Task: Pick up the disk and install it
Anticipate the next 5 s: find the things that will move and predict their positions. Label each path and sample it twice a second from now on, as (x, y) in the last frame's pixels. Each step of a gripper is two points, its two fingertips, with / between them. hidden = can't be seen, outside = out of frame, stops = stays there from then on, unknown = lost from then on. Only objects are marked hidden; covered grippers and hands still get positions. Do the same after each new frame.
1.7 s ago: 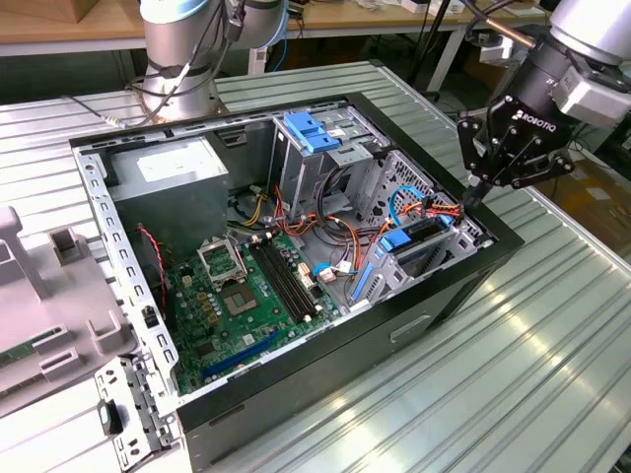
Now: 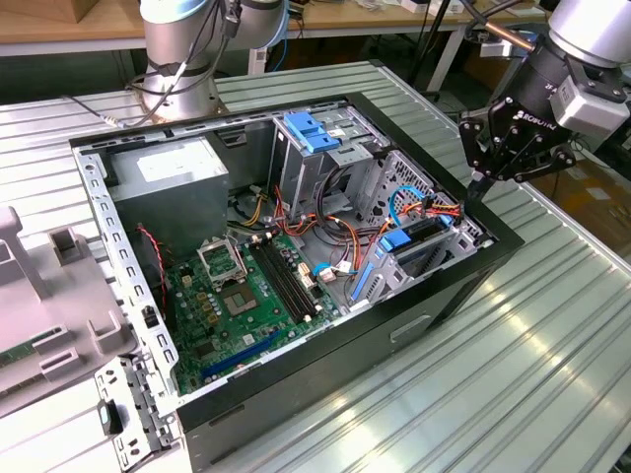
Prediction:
gripper: (475, 191)/(476, 192) (473, 191)/(477, 192) (462, 186)/(488, 195) (462, 186)/(487, 195) (459, 191)/(485, 199) (457, 194)/(482, 203) (455, 198)/(480, 207) (454, 202)/(478, 210) (453, 204)/(477, 212) (453, 204)/(477, 212) (458, 206)/(471, 211)

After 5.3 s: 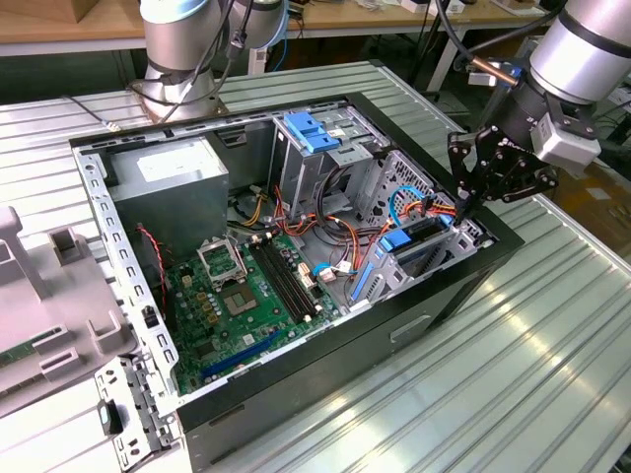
black power connector with coloured wires: (457, 215) (457, 215) (456, 216) (453, 217) (447, 218) (442, 220) (436, 221) (430, 223) (421, 225) (416, 227) (416, 227)
gripper: (462, 208)/(467, 209) (462, 208)/(467, 209) (461, 208)/(466, 209) (456, 209)/(461, 211) (448, 213)/(453, 215) (440, 216)/(445, 218) (437, 218)/(443, 220) (433, 218)/(439, 220) (422, 221)/(427, 223) stops

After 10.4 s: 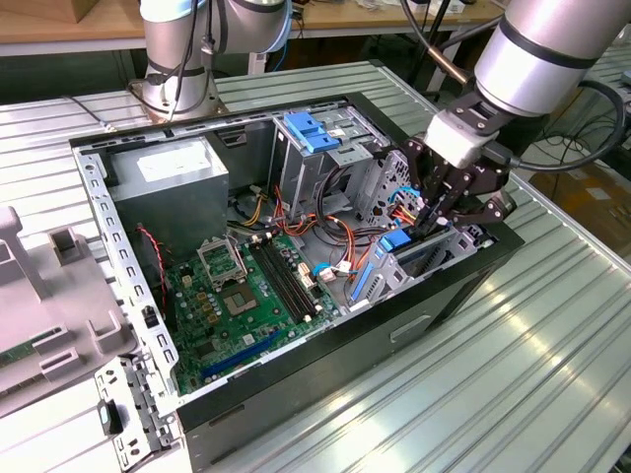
black power connector with coloured wires: (416, 226) (416, 225) (416, 225) (416, 225) (416, 225) (415, 223) (414, 221) (412, 218) (410, 216) stops
gripper: (425, 222)/(429, 225) (425, 222)/(429, 226) (425, 222)/(429, 226) (425, 223)/(429, 227) (425, 222)/(429, 226) (424, 220)/(428, 224) (422, 218)/(426, 222) (419, 216)/(423, 220) (418, 214)/(422, 218) (415, 211)/(419, 215) (419, 208)/(423, 212)

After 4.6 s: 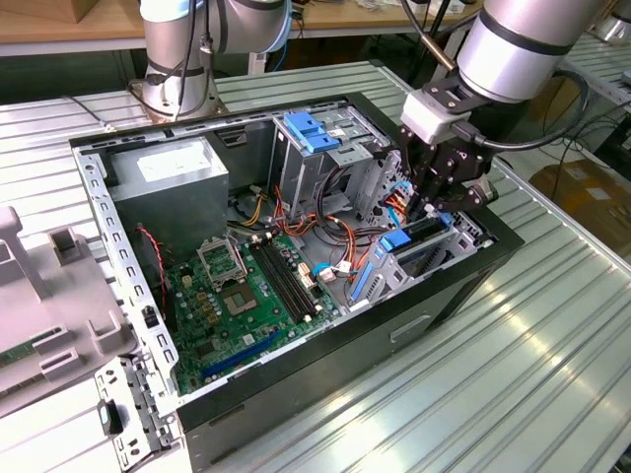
black power connector with coloured wires: (409, 213) (413, 211) (416, 211) (420, 212) (420, 213) stops
gripper: (415, 210)/(419, 214) (420, 208)/(424, 212) (426, 208)/(430, 212) (428, 209)/(432, 213) (430, 211)/(433, 214) (430, 212)/(434, 216) (430, 213)/(433, 217) stops

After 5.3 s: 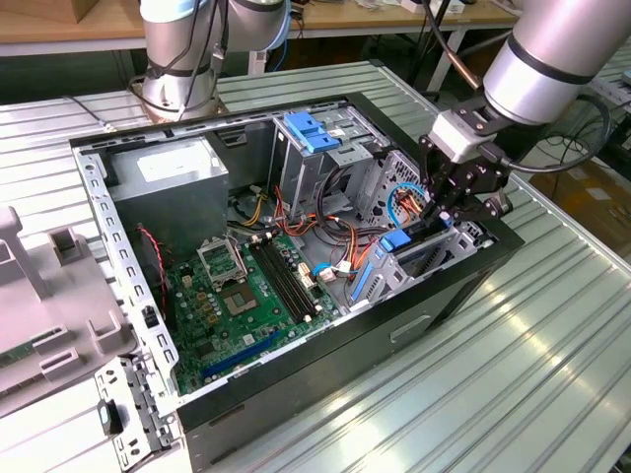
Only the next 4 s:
gripper: (431, 217)/(435, 221) (430, 215)/(436, 223) (428, 213)/(439, 225) (432, 206)/(443, 218) (437, 208)/(439, 209) (445, 205)/(445, 205) stops

